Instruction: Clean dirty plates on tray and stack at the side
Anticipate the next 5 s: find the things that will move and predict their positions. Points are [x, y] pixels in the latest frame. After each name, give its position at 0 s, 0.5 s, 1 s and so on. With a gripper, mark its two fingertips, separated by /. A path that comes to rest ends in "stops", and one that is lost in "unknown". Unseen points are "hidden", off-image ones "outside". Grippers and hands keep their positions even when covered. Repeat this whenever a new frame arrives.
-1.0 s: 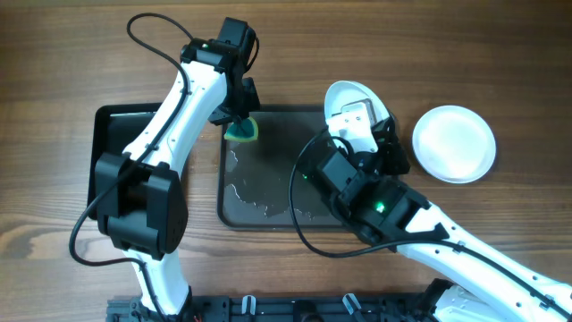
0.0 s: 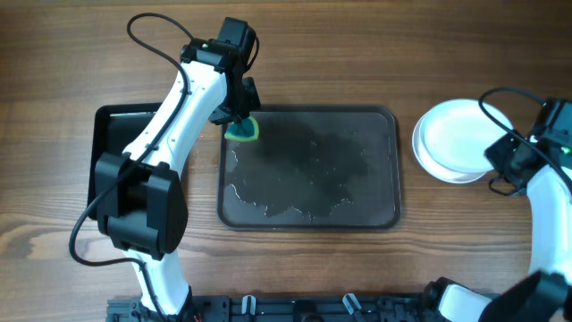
green and yellow sponge: [241, 130] [238, 132] [163, 151] [147, 166] [168, 161] [169, 159] [168, 157] [167, 146] stops
white plate: [465, 136] [455, 143] stops
small black water tray: [136, 162] [136, 162] [133, 160] [134, 159] [142, 159] [151, 157] [160, 155] stops
robot's left gripper: [239, 115]/[239, 115] [238, 116]/[238, 116] [159, 138]/[159, 138] [145, 157]/[145, 157] [171, 153]/[171, 153] [182, 147]/[182, 147] [151, 155]/[183, 145] [135, 128]/[178, 113] stops
robot's right gripper: [501, 160]/[501, 160] [465, 148]/[480, 164] [382, 130]/[405, 136] [381, 132]/[405, 138] [381, 133]/[405, 138] [381, 133]/[405, 138] [381, 133]/[405, 138] [417, 124]/[468, 126] [459, 190]/[522, 190] [418, 163]/[469, 157] [404, 168]/[450, 162]

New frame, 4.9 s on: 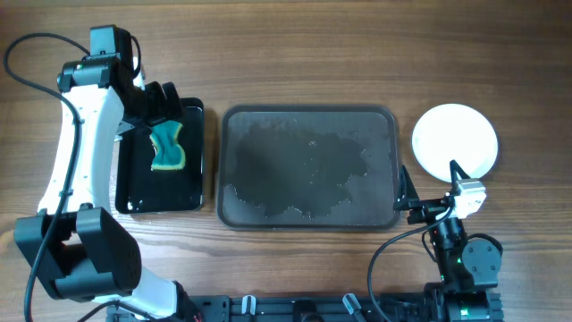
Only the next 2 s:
robot's left gripper: [135, 129]/[178, 113] [133, 128]/[176, 112] [129, 136]/[182, 132] [146, 167]/[196, 167] [149, 171]/[197, 171]

